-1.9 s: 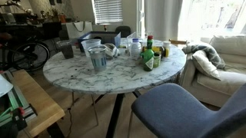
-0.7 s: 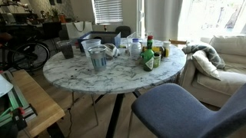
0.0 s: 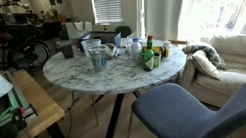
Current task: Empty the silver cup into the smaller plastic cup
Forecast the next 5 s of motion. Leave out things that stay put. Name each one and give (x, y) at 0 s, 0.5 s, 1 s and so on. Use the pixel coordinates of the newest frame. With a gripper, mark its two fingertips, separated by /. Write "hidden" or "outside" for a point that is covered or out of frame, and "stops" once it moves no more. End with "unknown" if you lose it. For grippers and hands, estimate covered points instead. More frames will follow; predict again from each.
gripper: (61, 3)/(54, 6) (79, 11)/(74, 13) (90, 25)/(89, 26) (88, 38)/(91, 38) (89, 43)/(95, 41) (91, 46)/(98, 44) (94, 47)/(99, 46) (94, 46)/(99, 43) (95, 39)/(103, 35) (95, 41)/(104, 38) (95, 47)/(106, 44)

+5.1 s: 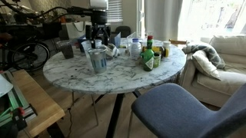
silver cup with blue stripes: (98, 59) (98, 59) (97, 59) (92, 33) (86, 7) (66, 1) (52, 6) (54, 17) (61, 26) stops
gripper: (94, 48)/(106, 46) (97, 52)/(102, 50) (100, 50)/(101, 50) (103, 31)/(104, 31) outside outside outside (52, 12)/(52, 12) (61, 23)/(61, 23) (61, 23)/(61, 23) (60, 21)/(60, 21)

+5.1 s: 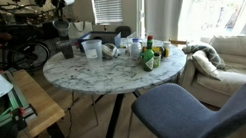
silver cup with blue stripes: (62, 27) (64, 29) (65, 31) (66, 30) (67, 30) (67, 30) (66, 30) (65, 31) (64, 31) stops
gripper: (60, 21)/(60, 21) (64, 26)/(64, 26) (65, 27)/(65, 27) (65, 26)/(65, 26) (66, 25)/(66, 25) (66, 25)/(66, 24) (64, 25)/(64, 25) (63, 27)/(62, 26) (62, 27)/(61, 26) (61, 27)/(61, 27) (64, 28)/(64, 27)

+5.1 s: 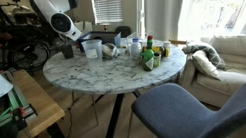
silver cup with blue stripes: (63, 33) (63, 35) (64, 35) (64, 35) hidden hidden hidden (66, 22) (72, 16) (73, 20) (71, 28)
gripper: (65, 28)/(65, 28) (63, 29)/(63, 28) (63, 28)/(63, 28) (59, 26)/(59, 25) (56, 25)/(56, 24) (55, 25)/(55, 24) (55, 21)/(55, 21) (62, 15)/(61, 15) (68, 9)/(67, 8) (69, 14)/(69, 14) (66, 22)/(66, 22)

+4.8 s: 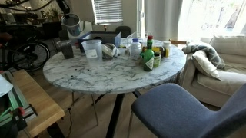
silver cup with blue stripes: (72, 25) (70, 32) (71, 40) (72, 48) (73, 54) (74, 54) (76, 54) (78, 53) stops
gripper: (68, 19)/(67, 19) (65, 25)/(65, 25) (69, 33)/(69, 33) (71, 42)/(71, 42) (71, 47)/(71, 47) (72, 47)/(72, 47) (74, 47)/(74, 47) (76, 46)/(76, 46) (79, 44)/(77, 43) (75, 35)/(72, 33) (70, 23)/(64, 22)

